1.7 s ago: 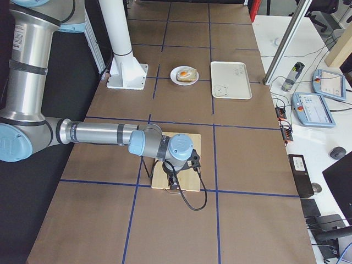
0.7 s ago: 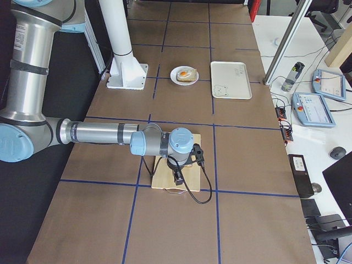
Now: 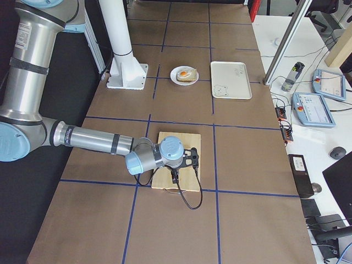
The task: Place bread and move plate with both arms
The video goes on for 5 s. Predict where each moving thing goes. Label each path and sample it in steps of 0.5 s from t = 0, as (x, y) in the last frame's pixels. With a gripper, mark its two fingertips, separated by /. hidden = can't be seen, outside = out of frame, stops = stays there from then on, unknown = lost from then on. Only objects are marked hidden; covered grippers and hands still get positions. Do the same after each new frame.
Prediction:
top bread slice: (179, 158) (179, 158) (179, 158) (179, 158) (179, 158) (181, 153) (185, 144) (189, 133) (191, 110) (193, 87) (194, 70)
robot's right gripper: (175, 160)/(176, 178) (176, 156)/(176, 172) (176, 158)/(175, 171) (176, 158)/(175, 169) (176, 161)/(175, 166) (176, 162)/(176, 163) (177, 155)/(177, 155) (184, 137)/(184, 137) (197, 107)/(197, 108) (196, 78)/(196, 79) (189, 71)/(189, 71)

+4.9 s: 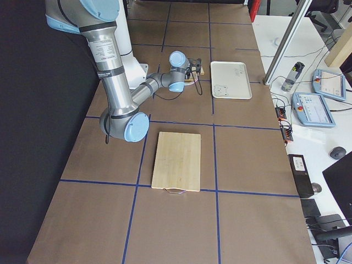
top bread slice: (195, 70) (191, 71) (188, 71) (186, 71) (186, 72) hidden hidden hidden (186, 72) stops
robot's left gripper: outside/(191, 4) outside/(191, 4) outside/(191, 4) outside/(191, 4) outside/(191, 4) outside/(191, 4) outside/(192, 4) outside/(196, 3) outside/(202, 2) (210, 1)/(207, 5) (206, 17)/(203, 19)
robot's right gripper: (191, 72)/(191, 72) (185, 71)/(185, 71) (182, 73)/(182, 73) (182, 75)/(182, 76) (182, 72)/(181, 78) (190, 69)/(187, 80) (202, 80)/(201, 91) (204, 105)/(208, 118) (193, 138)/(201, 154) (174, 168)/(181, 187) (174, 169)/(177, 189)

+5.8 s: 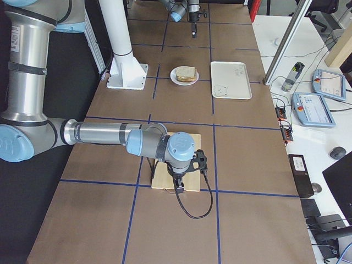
top bread slice: (186, 72) (186, 72) (186, 72) (186, 72) (186, 72) (186, 73) (186, 74) (186, 75) (185, 75) (189, 71) (196, 65)
white plate with egg toast: (184, 76) (184, 76) (184, 76) (184, 76) (184, 76) (185, 77) (185, 78) (184, 77) (184, 77) (188, 73) (195, 68)
robot's left gripper: (195, 40)/(194, 40) (188, 54)/(188, 52) (183, 64)/(184, 62) (182, 67)/(183, 64) (183, 68)/(183, 66) (183, 69)/(183, 68) (183, 69)/(183, 68) (183, 69)/(183, 69) (182, 67)/(183, 67) (183, 64)/(183, 63) (190, 58)/(190, 58)

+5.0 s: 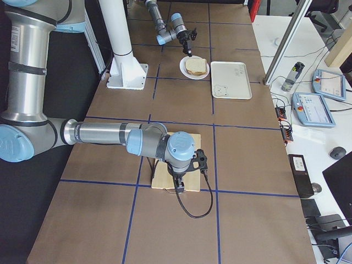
top bread slice: (196, 65) (214, 63) (222, 66) (228, 70) (233, 73) stops
white plate with egg toast: (195, 68) (212, 65) (219, 68) (226, 71) (231, 74) stops
robot's left gripper: (190, 58)/(190, 58) (206, 56)/(206, 56) (218, 59)/(218, 59) (223, 65)/(223, 65) (221, 66)/(224, 64) (219, 57)/(224, 55) (216, 39)/(218, 42) (210, 19)/(208, 25) (203, 3)/(199, 8) outside/(189, 0) outside

